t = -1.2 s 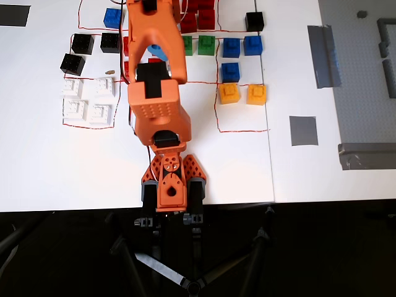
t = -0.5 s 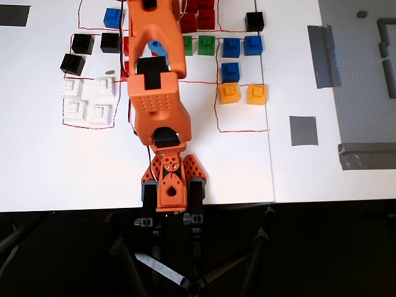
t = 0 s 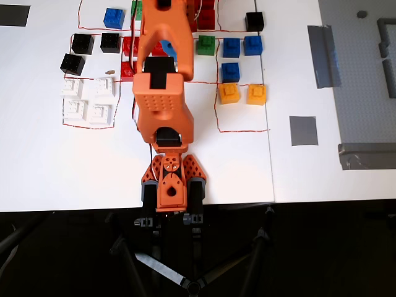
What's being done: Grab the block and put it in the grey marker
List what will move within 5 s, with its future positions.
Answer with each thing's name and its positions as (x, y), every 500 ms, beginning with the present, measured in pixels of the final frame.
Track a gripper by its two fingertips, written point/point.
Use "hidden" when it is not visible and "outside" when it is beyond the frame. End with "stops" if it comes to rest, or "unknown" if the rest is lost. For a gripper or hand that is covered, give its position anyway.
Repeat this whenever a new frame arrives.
orange block: (229, 93) (229, 93) (229, 93) (229, 93) (229, 93) (229, 93) hidden hidden (223, 103) hidden hidden
orange and blue gripper: (176, 60)/(166, 41) (224, 69)/(216, 52) (232, 89)/(229, 69) (231, 97)/(229, 74) (230, 99)/(228, 76) (229, 102)/(228, 80) (229, 105)/(227, 84) (228, 104)/(226, 86) (225, 109)/(223, 91) (231, 99)/(227, 82) (249, 83)/(243, 68)

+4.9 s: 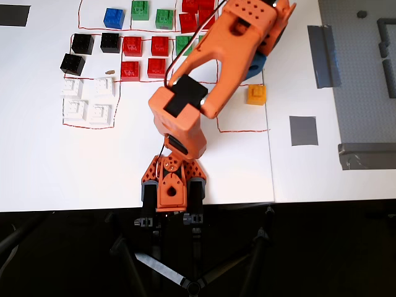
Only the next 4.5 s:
orange block: hidden (293, 103) (304, 118) hidden hidden (310, 131) stops
orange and blue gripper: (243, 79)/(236, 64) (289, 110)/(284, 92) (306, 129)/(302, 112) (310, 138)/(306, 120) (313, 141)/(310, 122) (317, 132)/(314, 113) (276, 92)/(272, 73) (236, 79)/(229, 61) (196, 72)/(187, 53) (175, 68)/(165, 50)

